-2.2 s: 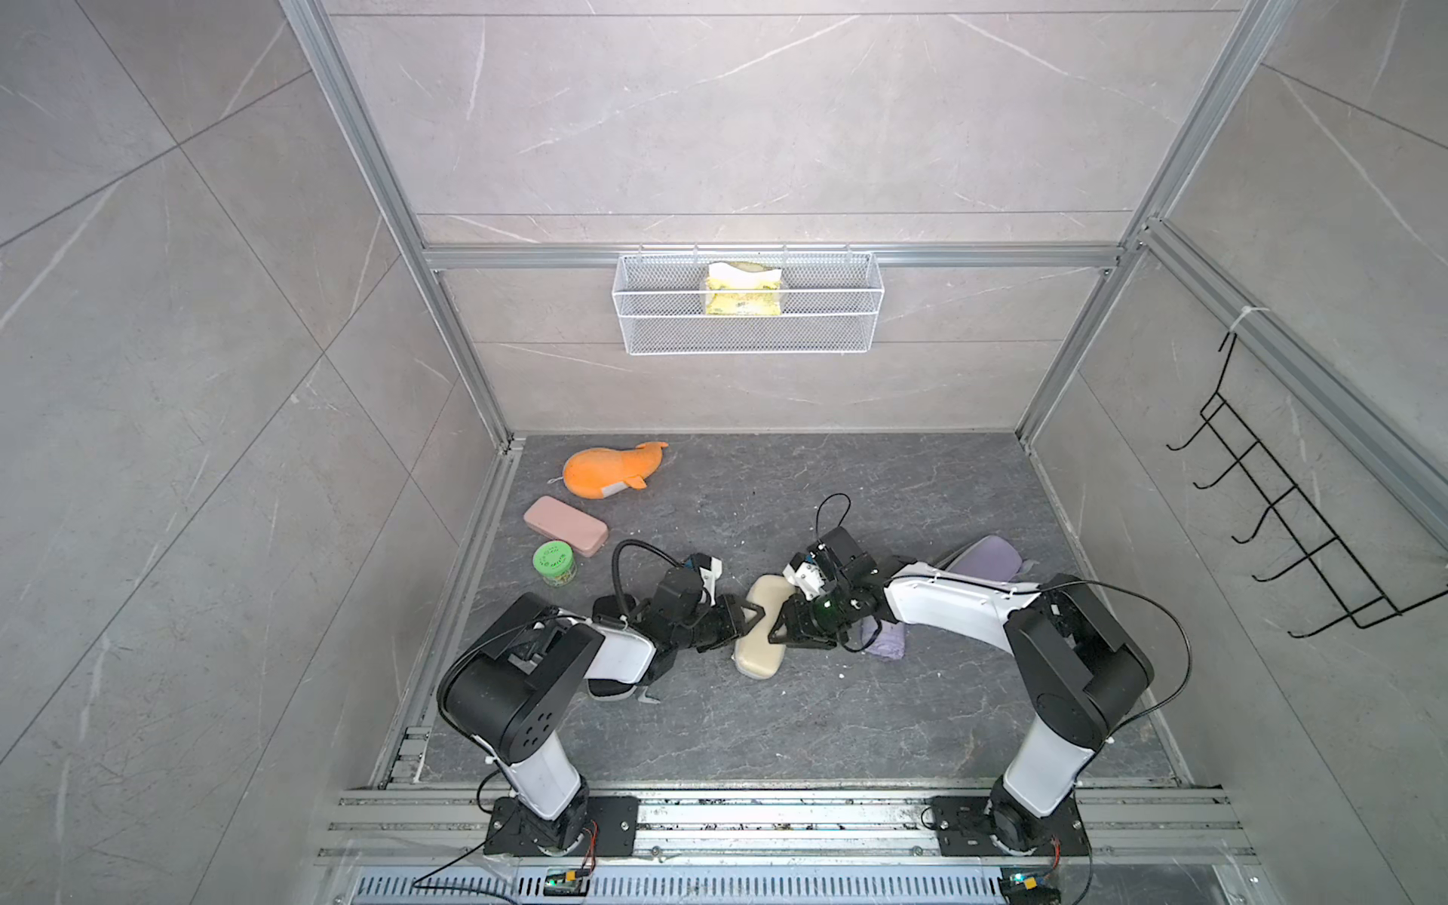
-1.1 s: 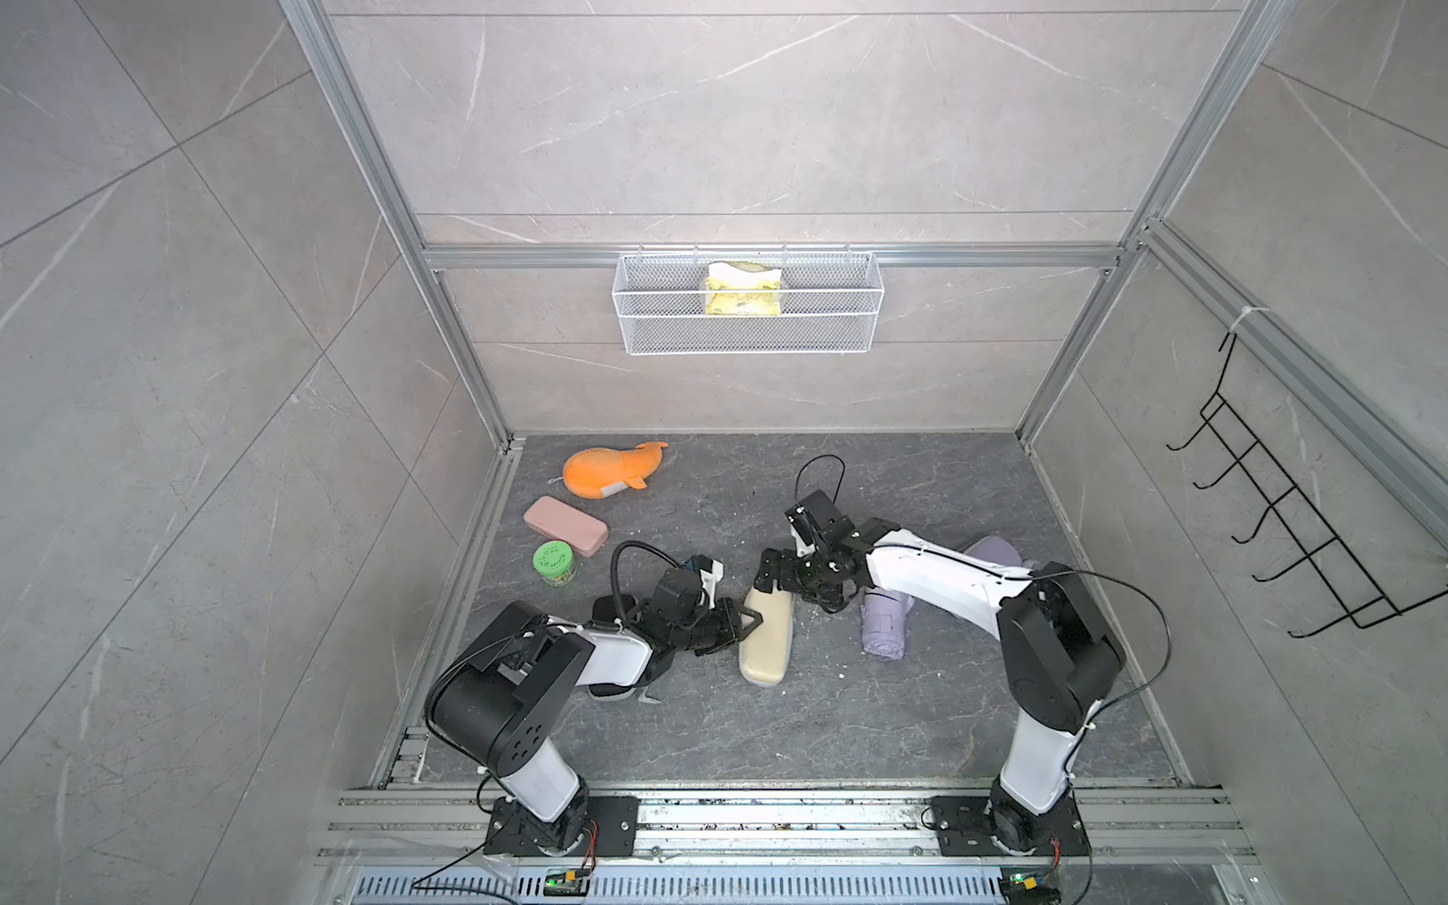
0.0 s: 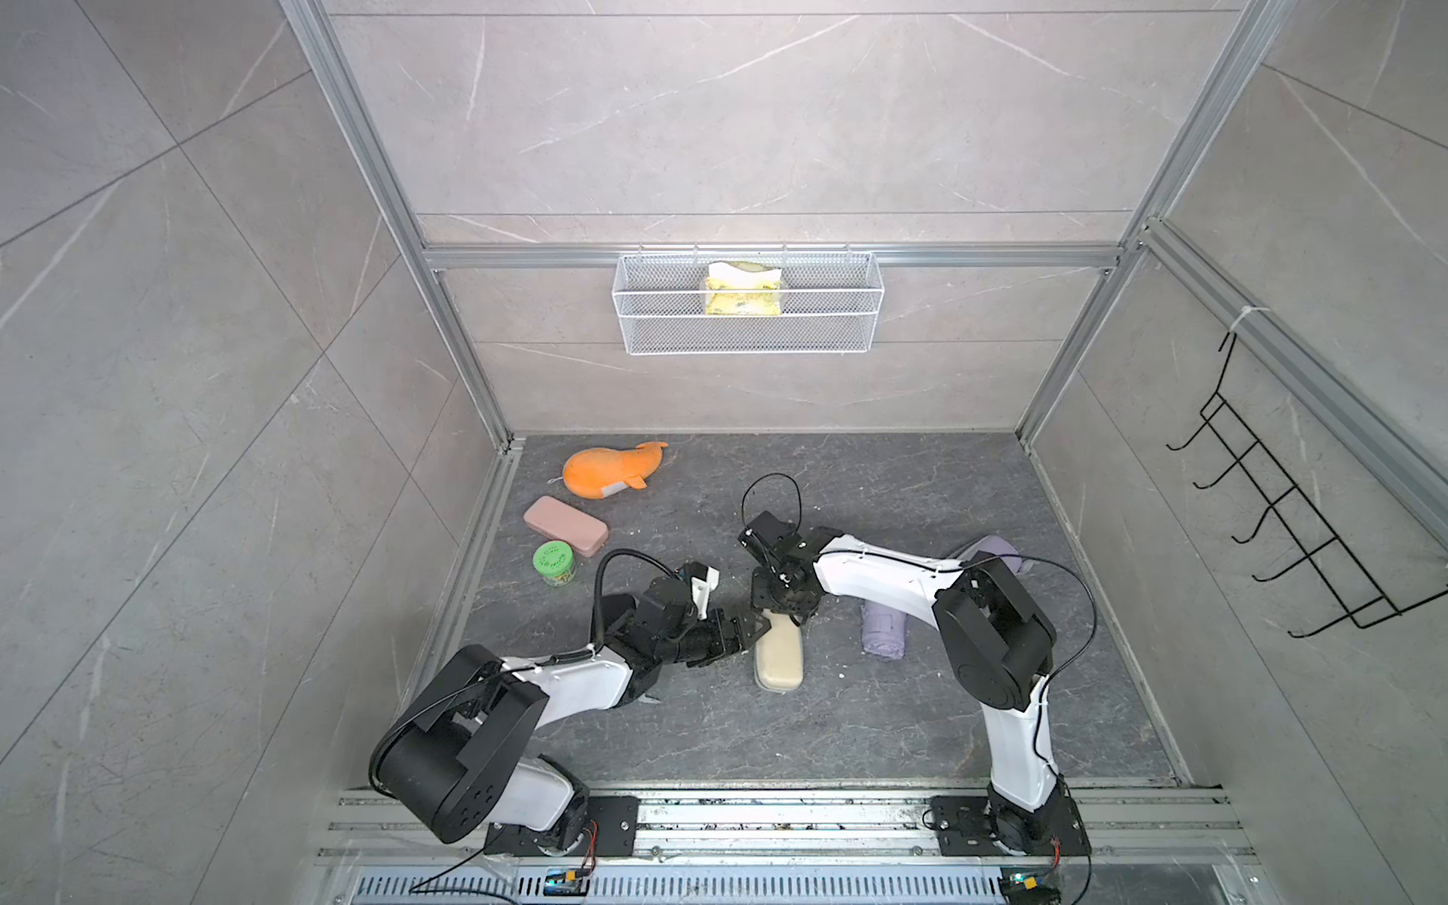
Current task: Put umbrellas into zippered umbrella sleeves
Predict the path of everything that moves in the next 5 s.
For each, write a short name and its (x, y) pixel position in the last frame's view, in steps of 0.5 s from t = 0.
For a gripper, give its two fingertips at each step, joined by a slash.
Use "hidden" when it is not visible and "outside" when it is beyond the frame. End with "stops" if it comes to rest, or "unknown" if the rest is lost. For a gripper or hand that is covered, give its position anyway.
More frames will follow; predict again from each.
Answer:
beige zippered umbrella sleeve: (778, 643) (773, 643) (755, 618) (731, 581) (737, 583) (736, 586) (735, 588) (726, 577) (717, 569) (710, 548) (726, 546)
robot's left gripper: (738, 641)/(769, 628) (750, 644)/(776, 634) (765, 621)/(776, 618) (729, 579)/(739, 577) (735, 582)/(744, 583) (736, 583)/(744, 584) (736, 583)/(744, 583) (723, 571)/(732, 570) (717, 580)/(726, 575) (695, 538)/(704, 533) (722, 542)/(731, 535)
robot's right gripper: (759, 601)/(791, 604) (749, 600)/(781, 604) (745, 587)/(782, 590) (797, 564)/(826, 554) (786, 602)/(795, 588) (765, 591)/(774, 575) (763, 578)/(764, 577) (747, 636)/(747, 635) (732, 664)/(733, 661) (777, 610)/(788, 606) (744, 584)/(766, 594)

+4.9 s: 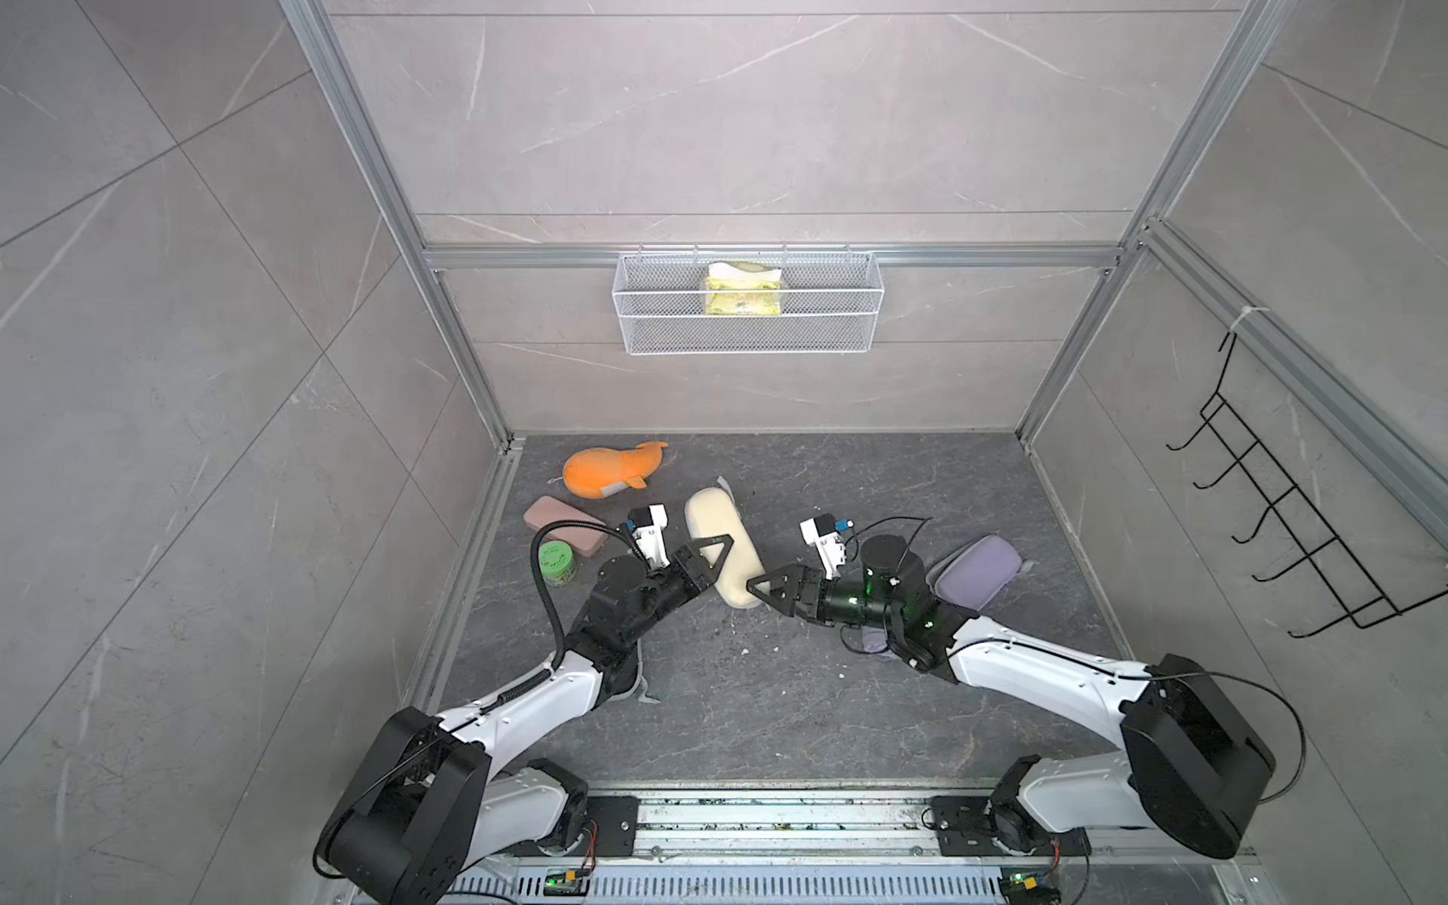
robot's left gripper: (720, 545)/(728, 539) (729, 542)/(743, 525) (669, 548)/(686, 525) (697, 550)/(710, 526) (714, 523)/(716, 516) (705, 528)/(707, 521) (690, 532)/(692, 523) (686, 533)/(687, 524) (693, 527)/(694, 518) (693, 517)/(693, 507) (704, 508)/(705, 500)
robot's right gripper: (748, 586)/(770, 594) (750, 564)/(757, 573) (770, 563)/(774, 571) (767, 578)/(769, 585) (765, 565)/(769, 577) (782, 571)/(784, 582) (785, 563)/(785, 570) (781, 575)/(786, 588) (776, 563)/(778, 569) (778, 559)/(779, 562) (790, 582)/(806, 572)

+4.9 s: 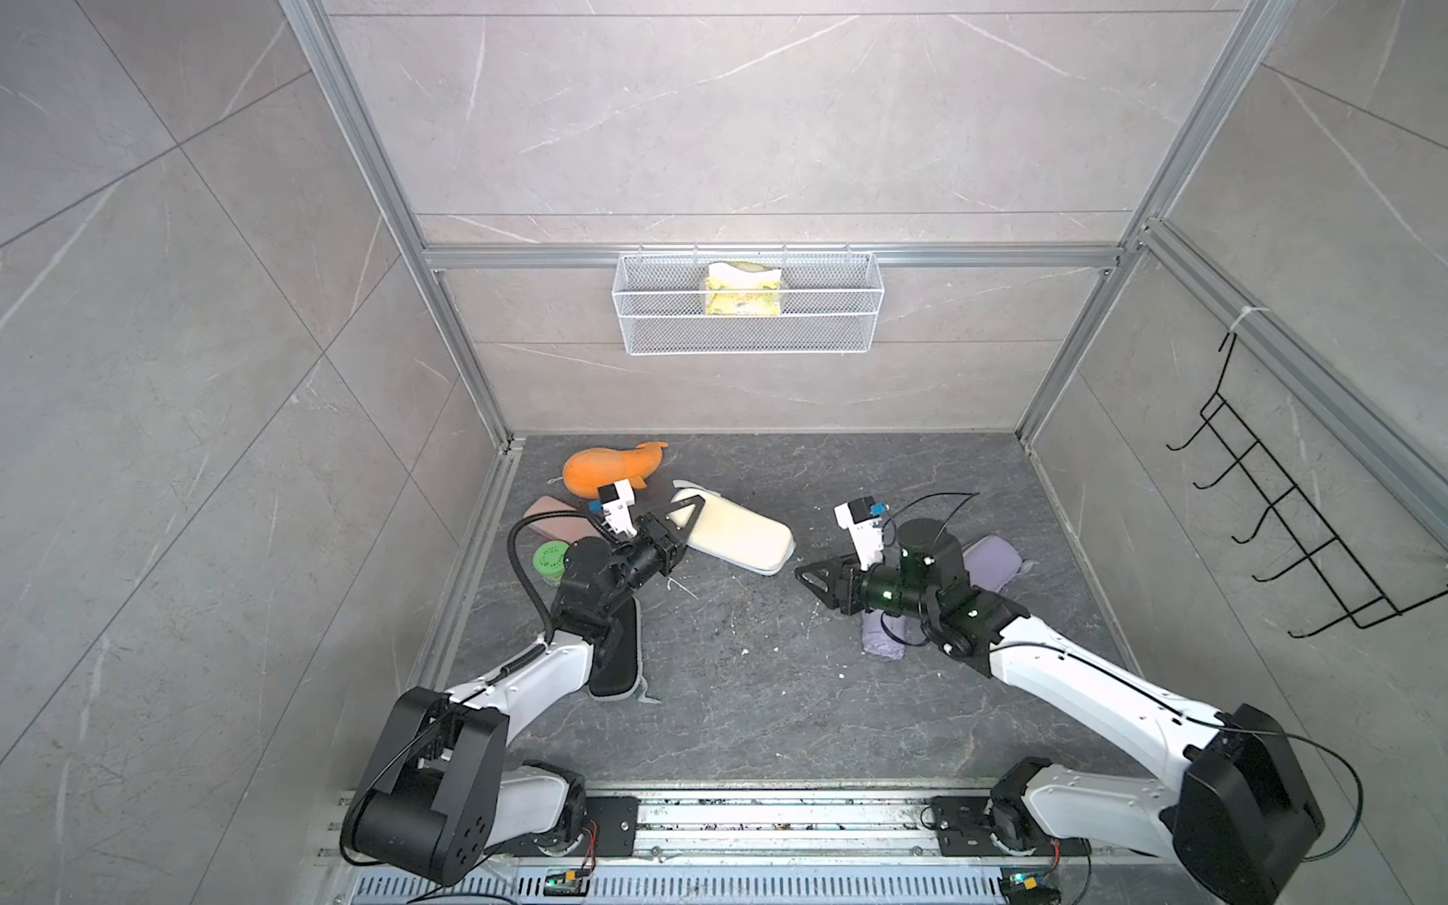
beige zippered umbrella sleeve: (733, 532) (739, 541) (738, 539) (736, 538) (736, 540) (738, 548) (739, 560) (739, 556) (755, 551) (738, 543) (710, 534)
robot's left gripper: (701, 509)/(702, 501) (710, 517)/(712, 509) (709, 517)/(711, 508) (708, 514)/(710, 506) (706, 514)/(709, 506) (708, 522)/(711, 514) (709, 532)/(713, 525) (712, 523)/(717, 517) (735, 518)/(740, 512) (737, 545)/(749, 532) (719, 526)/(725, 519)
robot's right gripper: (796, 572)/(810, 568) (795, 572)/(805, 562) (790, 572)/(796, 565) (786, 572)/(795, 559) (787, 568)/(796, 554) (792, 565)/(800, 554) (790, 561)/(800, 547) (787, 563)/(810, 552) (766, 569)/(771, 571) (749, 559)/(753, 565) (751, 558)/(759, 566)

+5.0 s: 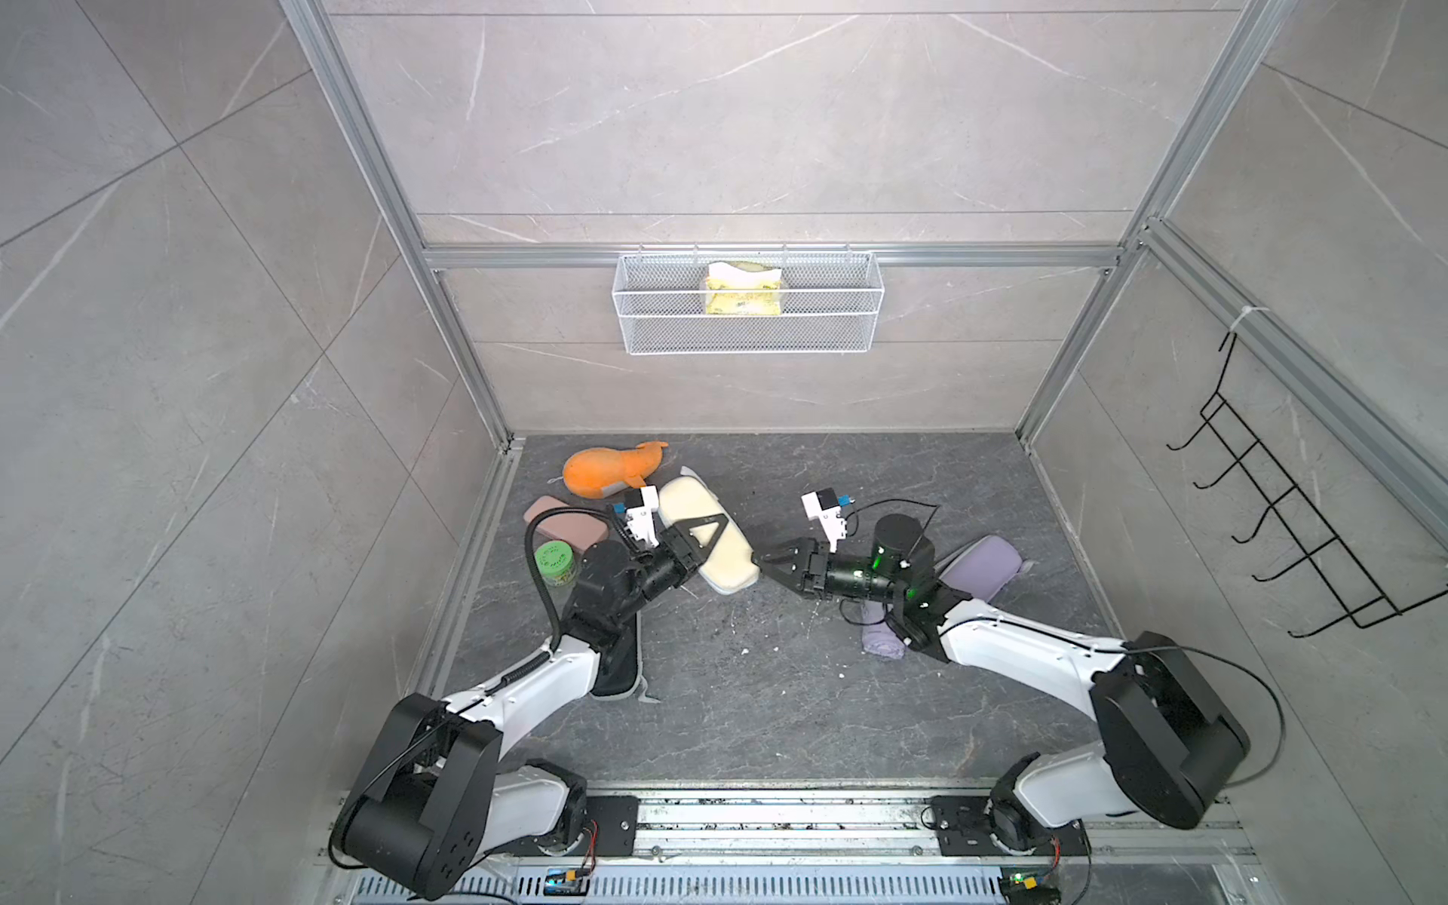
beige zippered umbrella sleeve: (710, 534) (709, 523) (710, 522) (709, 524) (717, 532) (713, 520) (716, 517) (731, 506) (737, 523) (735, 537) (725, 539)
robot's left gripper: (720, 526)/(725, 519) (716, 512)/(722, 506) (722, 515)/(728, 508) (722, 515)/(728, 509) (729, 522)/(735, 516) (716, 507)/(723, 501) (720, 506)/(727, 500) (711, 511)/(726, 495) (660, 534)/(681, 509) (695, 532)/(705, 519) (700, 532)/(704, 525)
robot's right gripper: (751, 558)/(759, 566) (747, 609)/(764, 590) (746, 576)/(757, 563) (749, 573)/(750, 572) (721, 602)/(722, 601) (707, 612)/(732, 590) (734, 556)/(755, 566) (736, 537)/(739, 543) (766, 544)/(769, 550) (761, 555)/(763, 560) (778, 550)/(787, 555)

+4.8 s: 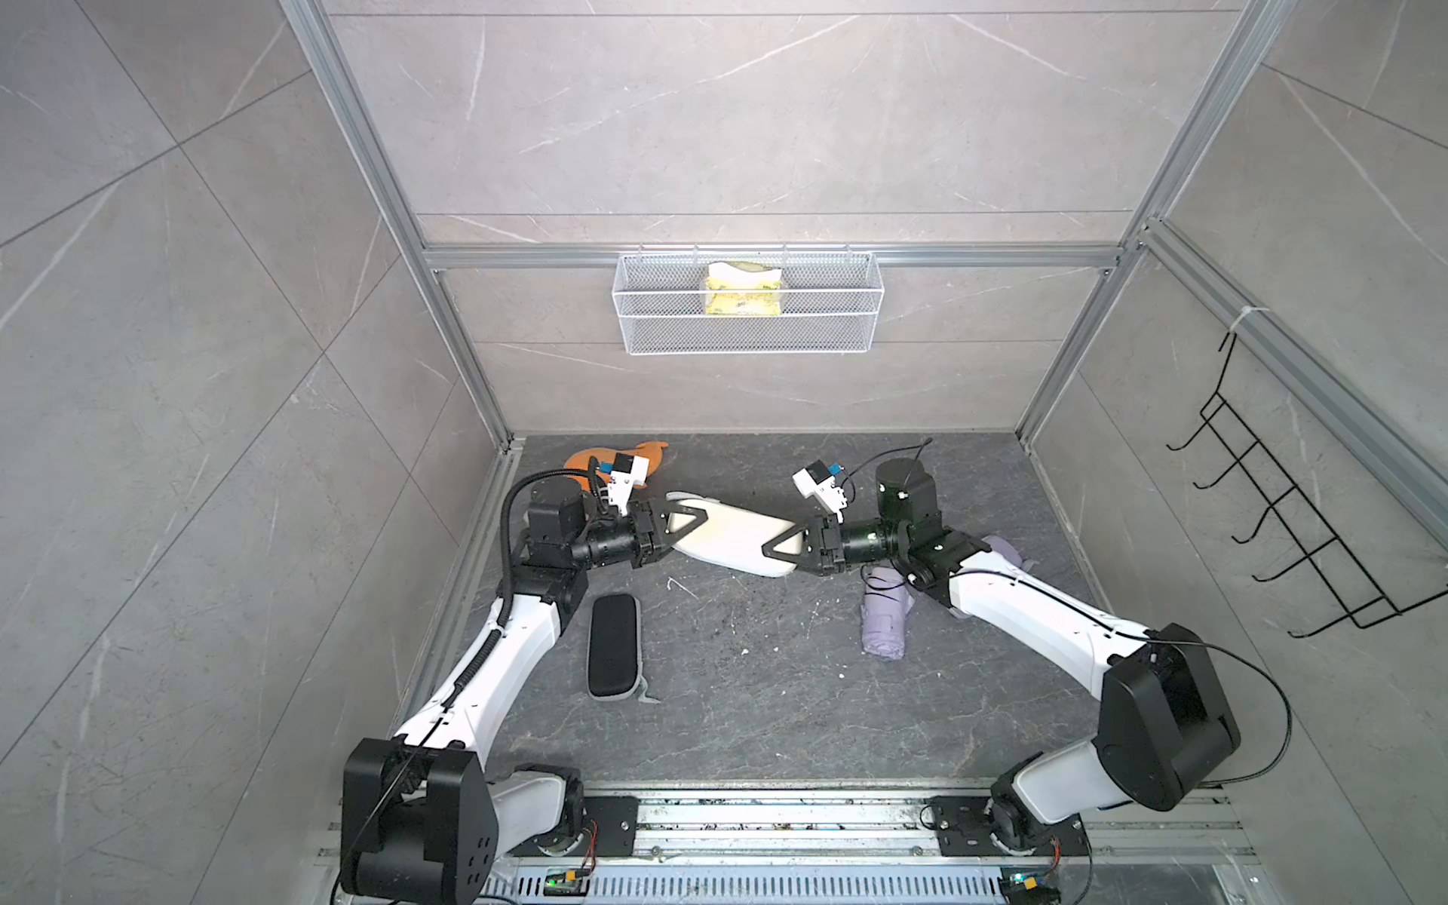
beige zippered umbrella sleeve: (735, 536) (713, 542) (717, 533) (715, 529) (713, 527) (722, 539) (718, 533) (715, 520) (722, 510) stops
robot's right gripper: (763, 551)/(767, 556) (797, 589)/(810, 584) (769, 562)/(783, 551) (766, 556)/(778, 546) (766, 549)/(771, 545) (739, 573)/(740, 572) (681, 593)/(691, 584) (740, 549)/(769, 552) (716, 520)/(726, 531) (717, 514)/(723, 522) (723, 505)/(728, 512)

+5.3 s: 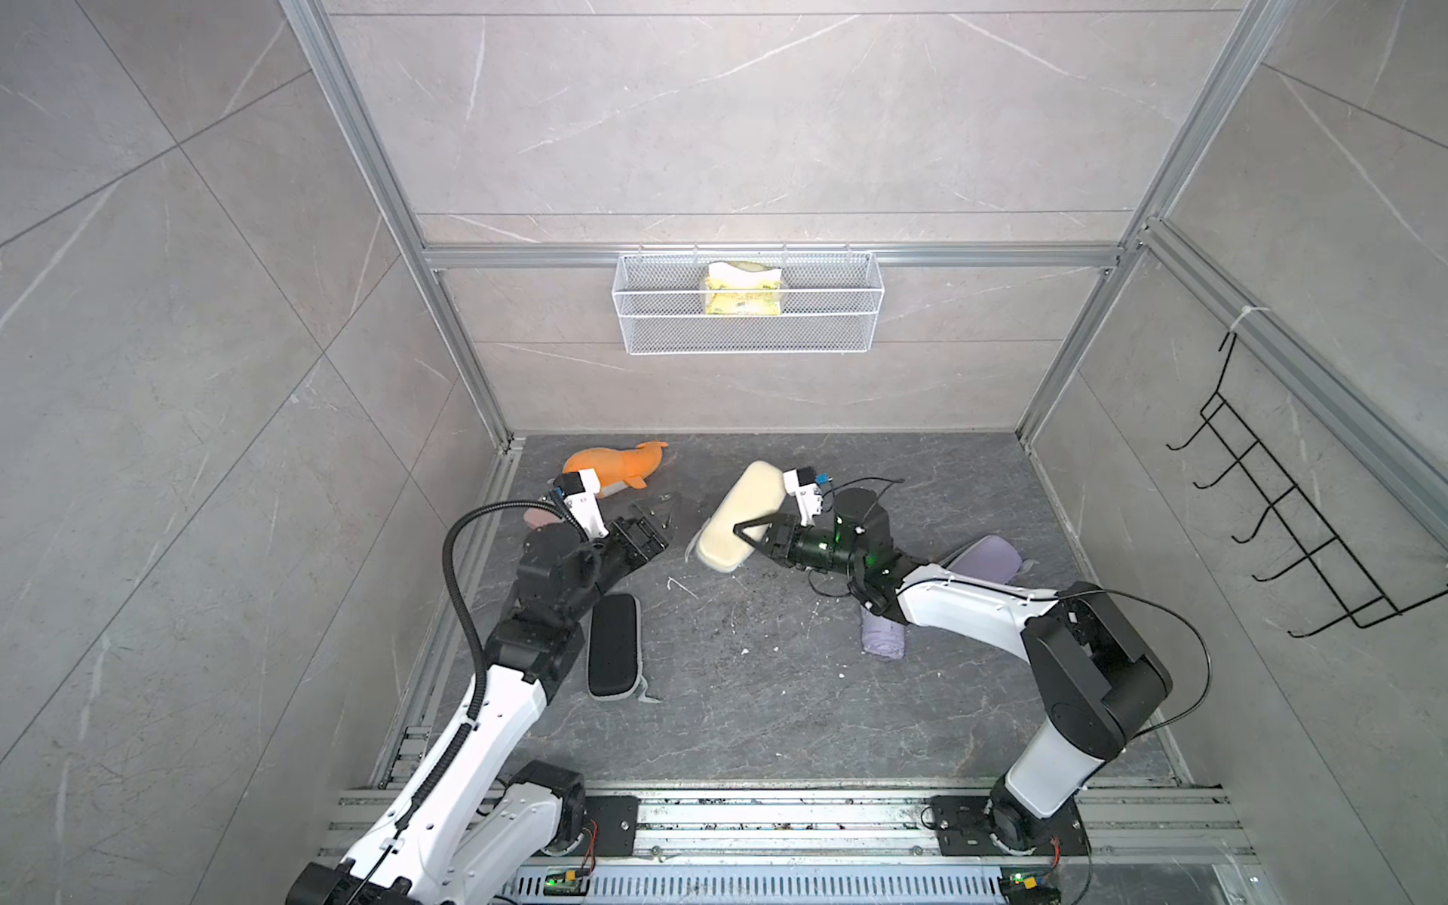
beige zippered umbrella sleeve: (740, 516) (723, 555) (718, 559) (710, 557) (710, 552) (710, 552) (710, 552) (710, 550) (710, 552) (714, 565) (715, 570)
robot's left gripper: (654, 520)/(683, 499) (695, 555)/(722, 540) (718, 538)/(724, 533) (706, 536)/(713, 530) (706, 532)/(712, 526) (707, 533)/(713, 527) (706, 533)/(712, 527) (706, 532)/(712, 526) (707, 533)/(713, 526) (709, 543)/(715, 537) (707, 551)/(715, 543)
robot's right gripper: (735, 528)/(742, 533) (722, 576)/(726, 576) (726, 579)/(734, 578) (750, 616)/(757, 607) (741, 598)/(749, 587) (738, 603)/(743, 591) (737, 604)/(743, 590) (738, 600)/(743, 587) (741, 590)/(742, 588) (732, 637)/(732, 636) (691, 639)/(692, 638)

